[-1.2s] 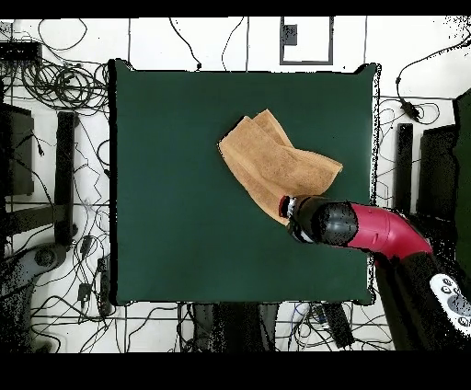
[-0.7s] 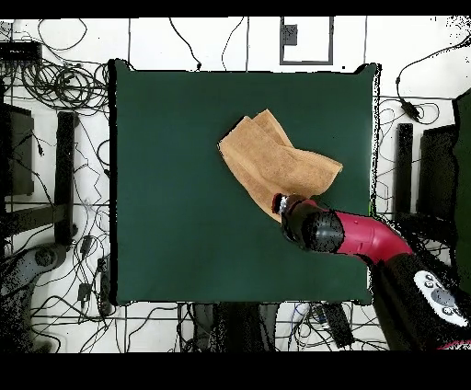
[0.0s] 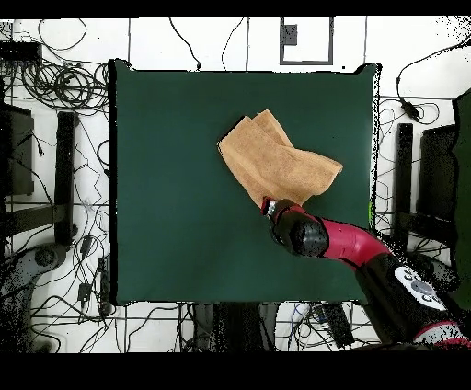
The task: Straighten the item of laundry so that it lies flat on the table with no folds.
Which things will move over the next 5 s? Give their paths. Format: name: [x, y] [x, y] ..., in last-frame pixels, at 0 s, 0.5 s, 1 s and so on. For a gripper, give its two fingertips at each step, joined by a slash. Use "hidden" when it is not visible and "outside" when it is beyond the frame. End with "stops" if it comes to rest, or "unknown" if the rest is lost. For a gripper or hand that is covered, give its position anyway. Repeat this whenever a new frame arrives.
gripper: [268, 199]/[281, 202] [268, 199]/[281, 202] [267, 200]/[280, 204] [257, 203]/[269, 206] [222, 208]/[235, 210] [203, 205]/[216, 207] [213, 205]/[226, 207] [218, 202]/[231, 205] [218, 202]/[231, 205] [218, 202]/[231, 205] [228, 197]/[241, 201]

